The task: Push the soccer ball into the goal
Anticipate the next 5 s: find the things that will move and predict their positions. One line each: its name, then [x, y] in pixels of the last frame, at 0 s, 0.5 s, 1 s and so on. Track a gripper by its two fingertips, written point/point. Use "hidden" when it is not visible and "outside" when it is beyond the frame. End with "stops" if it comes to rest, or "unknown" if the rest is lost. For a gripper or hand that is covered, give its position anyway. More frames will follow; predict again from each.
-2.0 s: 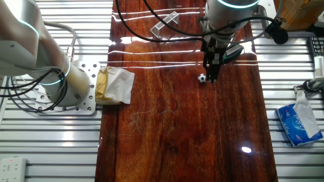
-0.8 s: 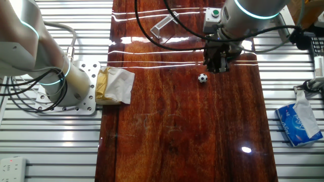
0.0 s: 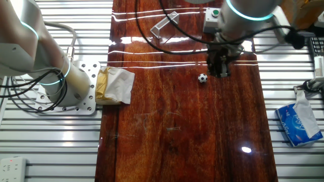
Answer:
gripper: [209, 74]/[209, 74] [210, 74]/[210, 74] [210, 74]/[210, 74] [210, 74]/[210, 74] [210, 74]/[210, 74] [210, 74]/[210, 74] [211, 74]/[211, 74] [210, 74]/[210, 74] [211, 74]/[211, 74] [211, 76]/[211, 76] [215, 86]/[215, 86]

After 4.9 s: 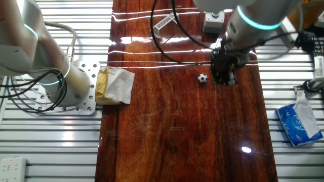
small black and white soccer ball: [202, 78] [202, 78] [202, 78] [202, 78] [202, 78] [202, 78] [202, 77] [201, 76] [198, 72] [194, 70] [193, 73]
gripper: [214, 84]/[214, 84] [217, 91]/[217, 91] [213, 89]/[213, 89] [211, 90]/[211, 90] [211, 91]/[211, 91] [210, 89]/[210, 89] [207, 87]/[207, 87] [205, 86]/[206, 87] [204, 82]/[207, 91] [203, 75]/[209, 94] [203, 70]/[210, 93]

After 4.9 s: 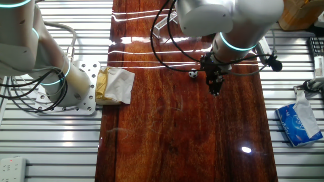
gripper: [203, 70]/[210, 93] [203, 70]/[211, 92] [202, 75]/[209, 90] [203, 88]/[204, 92] [202, 90]/[202, 90] [200, 90]/[200, 90] [199, 87]/[199, 87] stops

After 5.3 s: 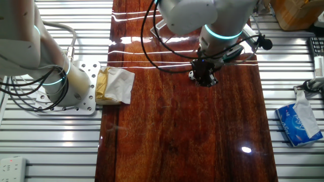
small black and white soccer ball: [193, 75] [193, 75] [193, 75] [193, 75] hidden [190, 65] [188, 59] stops
gripper: [199, 87]/[199, 87] [200, 87]/[200, 87] [199, 87]/[199, 87] [195, 88]/[195, 88] [195, 84]/[195, 84] [197, 72]/[197, 72] [197, 66]/[197, 66] [196, 68]/[196, 68] [194, 73]/[194, 73] stops

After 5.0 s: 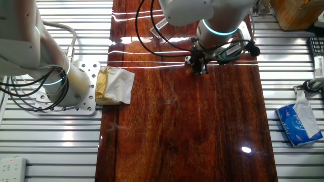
small black and white soccer ball: [189, 60] [189, 58] [187, 57] [182, 55] [181, 64] [184, 74] [189, 79] [191, 81] stops
gripper: [194, 73]/[194, 73] [194, 71]/[194, 71] [193, 62]/[193, 62] [191, 51]/[191, 51] [191, 52]/[191, 52] [190, 57]/[190, 57] [188, 67]/[188, 67] [192, 71]/[192, 71] [196, 78]/[196, 78] [198, 84]/[198, 84] [198, 85]/[198, 85]

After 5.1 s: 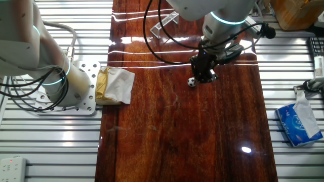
gripper: [197, 86]/[197, 86] [197, 87]/[197, 87] [198, 85]/[198, 85] [198, 78]/[198, 78] [198, 78]/[198, 78] [199, 78]/[199, 78] [199, 78]/[199, 78] [196, 84]/[196, 84] [194, 88]/[194, 88] [193, 89]/[193, 89] [193, 85]/[193, 85]

